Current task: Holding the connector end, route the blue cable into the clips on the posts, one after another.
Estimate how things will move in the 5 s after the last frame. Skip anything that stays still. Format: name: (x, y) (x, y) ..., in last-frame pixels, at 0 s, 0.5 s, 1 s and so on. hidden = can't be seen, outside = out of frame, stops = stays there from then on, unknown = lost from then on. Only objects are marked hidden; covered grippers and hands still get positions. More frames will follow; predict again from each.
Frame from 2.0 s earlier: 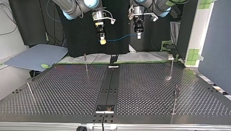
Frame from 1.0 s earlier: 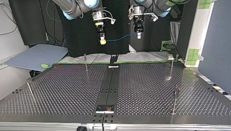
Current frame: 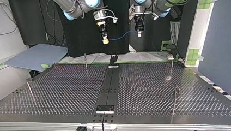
blue cable: (135, 32) (135, 32) (139, 37) (140, 44) (145, 53) (155, 60) (161, 65) (166, 64) (169, 68) (170, 73) (171, 77)
robot's left gripper: (140, 36) (141, 37) (146, 40) (150, 49) (159, 59) (176, 66) (177, 71) (179, 73) (184, 78) (184, 81) (185, 86)
robot's right gripper: (106, 41) (107, 43) (105, 47) (107, 52) (108, 58) (111, 62) (116, 68) (125, 69) (129, 72) (129, 74) (131, 75)

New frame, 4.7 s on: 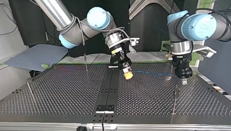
blue cable: (170, 75) (172, 79) (173, 82) (173, 86) (173, 90) (173, 91) (173, 92) (172, 92) (172, 92) (171, 90) (170, 87)
robot's left gripper: (185, 83) (186, 87) (189, 91) (190, 94) (191, 98) (194, 103) (190, 104) (190, 105) (191, 103) (185, 95) (185, 86)
robot's right gripper: (129, 74) (131, 76) (130, 77) (127, 79) (126, 82) (123, 85) (122, 88) (122, 90) (122, 89) stops

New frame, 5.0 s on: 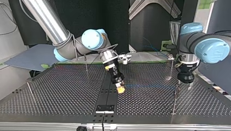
robot's left gripper: (185, 86) (185, 82) (183, 81) (179, 80) (176, 80) (180, 81) (173, 83) (163, 83) (165, 83) (163, 83) (162, 91)

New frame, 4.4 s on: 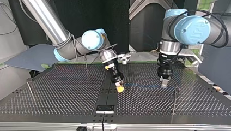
robot's left gripper: (163, 83) (162, 91) (162, 94) (163, 95) (163, 95) (162, 96) (160, 95) (154, 90) (146, 84) (141, 79) (136, 72)
robot's right gripper: (121, 87) (122, 87) (122, 87) (121, 87) (121, 87) (121, 86) (121, 85) (118, 82) (117, 79) (113, 72) (108, 68)

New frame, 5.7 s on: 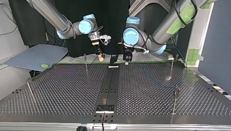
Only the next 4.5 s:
blue cable: (162, 86) (160, 84) (157, 82) (155, 80) (153, 79) (150, 77) (147, 75) (145, 73) (144, 73) (142, 74)
robot's left gripper: (127, 64) (123, 57) (119, 53) (117, 51) (114, 47) (108, 48) (105, 46) (100, 48) (98, 48) (96, 49)
robot's right gripper: (102, 58) (99, 50) (96, 46) (90, 45) (87, 44) (84, 44) (82, 44) (77, 43) stops

